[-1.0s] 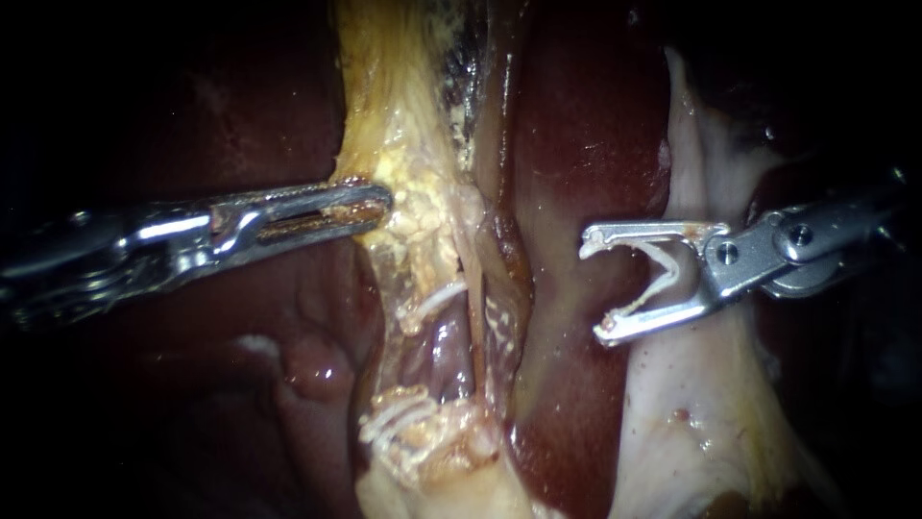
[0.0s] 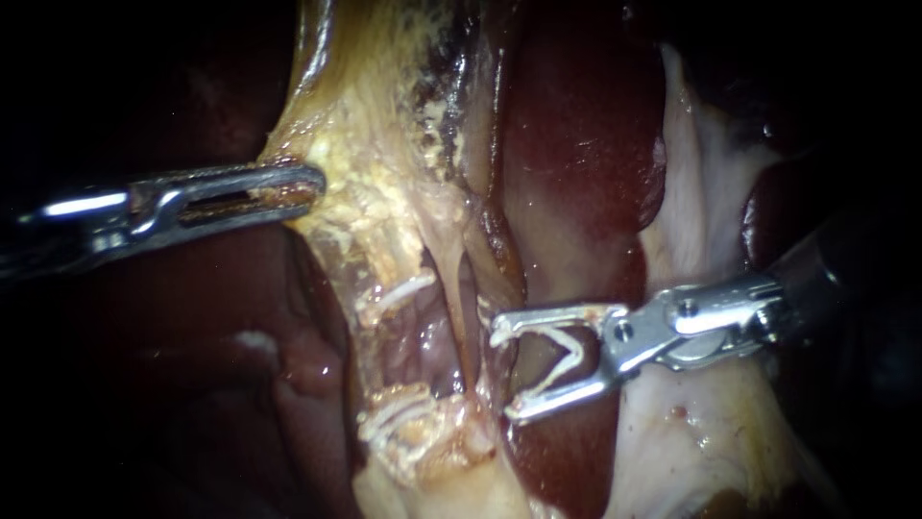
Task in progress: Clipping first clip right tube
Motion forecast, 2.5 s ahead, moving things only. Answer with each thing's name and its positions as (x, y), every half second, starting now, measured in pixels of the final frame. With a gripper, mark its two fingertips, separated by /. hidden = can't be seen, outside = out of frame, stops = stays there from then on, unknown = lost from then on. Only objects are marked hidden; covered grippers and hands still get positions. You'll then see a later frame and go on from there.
white surgical clip: (540, 360) (509, 356) (487, 386) (467, 396) (460, 403) (457, 405)
right gripper: (493, 323)/(509, 414) (464, 319)/(475, 407) (439, 356)/(460, 437) (423, 366)/(441, 446) (415, 388)/(431, 443) (412, 411)/(421, 430)

